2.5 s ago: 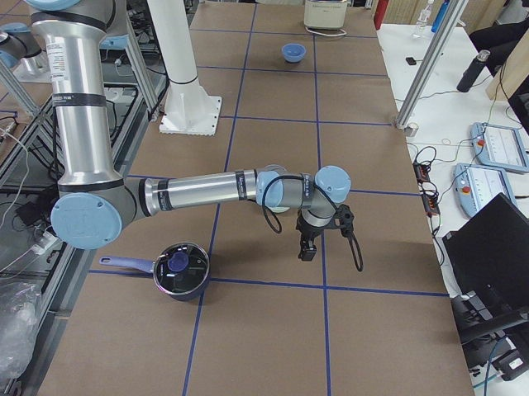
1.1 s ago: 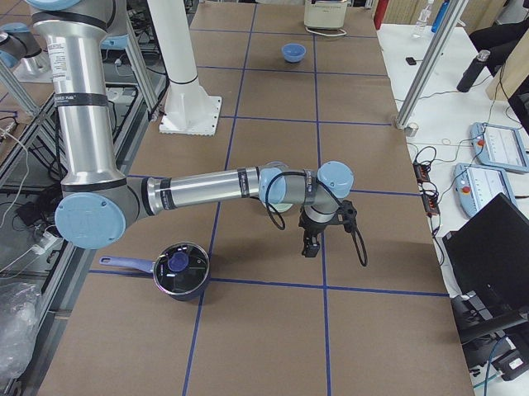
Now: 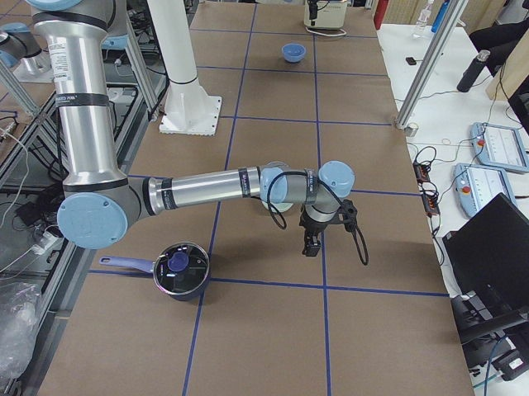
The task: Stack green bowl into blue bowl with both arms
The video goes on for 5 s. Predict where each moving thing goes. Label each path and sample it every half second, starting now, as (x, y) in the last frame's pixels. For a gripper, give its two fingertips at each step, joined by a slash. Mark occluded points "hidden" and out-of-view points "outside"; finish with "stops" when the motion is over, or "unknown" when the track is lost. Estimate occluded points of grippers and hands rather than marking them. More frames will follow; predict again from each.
robot's left gripper: (311, 19)/(312, 25) (309, 23)/(310, 29) (301, 32)/(302, 37) (299, 34)/(299, 40) (299, 33)/(299, 38) (303, 23)/(301, 28) (306, 7)/(304, 14) (304, 0)/(303, 8) stops

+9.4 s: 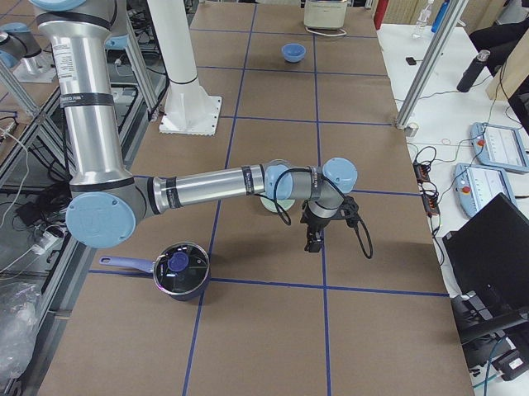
robot's left gripper: outside/(302, 7) (304, 1)/(302, 7) (304, 1)/(303, 7) (304, 1)/(303, 8) (305, 1)/(304, 8) (305, 8)/(305, 14) (303, 21)/(304, 27) (297, 36)/(298, 41) (296, 40)/(297, 46) (295, 45)/(295, 49) (294, 49)/(294, 50)
robot's right gripper: (303, 223)/(307, 249) (303, 223)/(307, 249) (303, 223)/(307, 249) (303, 224)/(307, 249) (303, 224)/(307, 249) (306, 221)/(312, 247) (310, 219)/(317, 244) (314, 205)/(323, 229) (310, 195)/(321, 217) stops

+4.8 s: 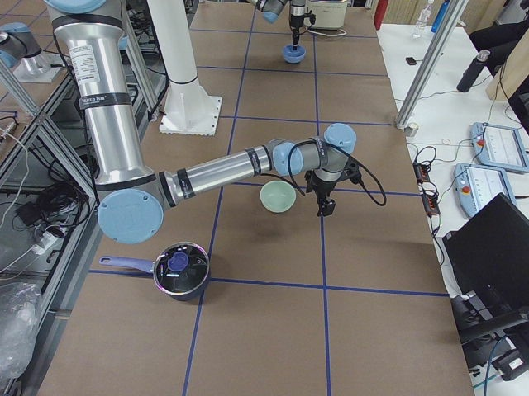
blue bowl: (293, 53) (296, 53) (301, 57) (304, 67) (301, 82) (297, 96) (293, 106) (290, 112) stops
robot's left gripper: (294, 48)/(294, 50) (294, 49)/(294, 50) (298, 50)/(298, 51) (301, 65)/(301, 66) (299, 79)/(299, 79) (291, 91)/(292, 91) (288, 101)/(288, 102) (287, 105)/(287, 106) (286, 104)/(287, 107) (287, 94)/(290, 101) (303, 75)/(307, 82)
robot's right gripper: (309, 193)/(320, 214) (308, 192)/(319, 213) (307, 192)/(318, 213) (307, 191)/(317, 210) (302, 185)/(312, 207) (293, 190)/(303, 211) (285, 196)/(295, 216) (285, 197)/(294, 217) (285, 197)/(295, 217) (284, 195)/(293, 214) (283, 198)/(290, 213)

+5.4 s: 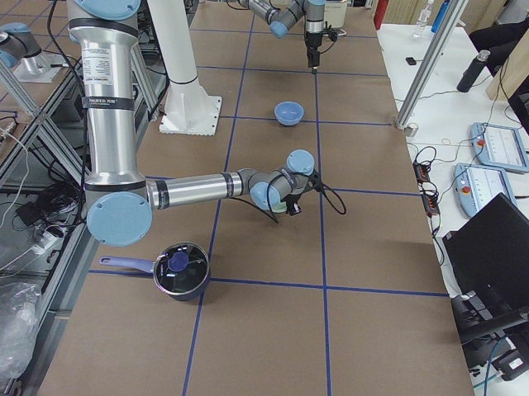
green bowl: (278, 196) (279, 193) (281, 190) (284, 183) (295, 154) (298, 133) (295, 121) (291, 109) stops
robot's left gripper: (310, 68)/(314, 74) (312, 66)/(315, 72) (312, 66)/(316, 72) (315, 59)/(318, 64) (319, 47)/(321, 53) (320, 37)/(319, 43) (318, 32)/(316, 39) stops
robot's right gripper: (283, 201)/(288, 212) (282, 203)/(287, 212) (286, 205)/(286, 206) (291, 196)/(291, 197) (303, 167)/(303, 168) (307, 133)/(308, 134) (299, 113)/(299, 114) (294, 106)/(294, 107) (290, 112)/(290, 113) stops

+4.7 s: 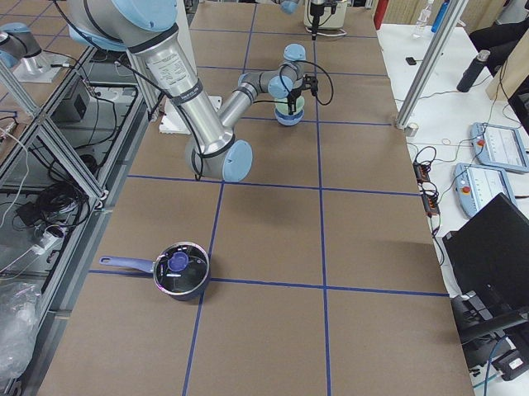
robot's left gripper: (315, 32)/(313, 39) (315, 33)/(313, 40) (315, 33)/(313, 40) (315, 33)/(313, 40) (315, 33)/(313, 40) (315, 33)/(314, 40) (318, 30)/(317, 37) (323, 20)/(322, 27) (326, 3)/(323, 10) outside/(313, 2) outside/(306, 2)
robot's right gripper: (290, 113)/(290, 114) (292, 115)/(292, 116) (292, 117)/(292, 117) (292, 118)/(292, 119) (292, 118)/(292, 119) (293, 110)/(294, 122) (310, 107)/(311, 122) (327, 124)/(328, 142) (332, 166)/(332, 187) (326, 204)/(327, 228) (305, 237)/(306, 264)

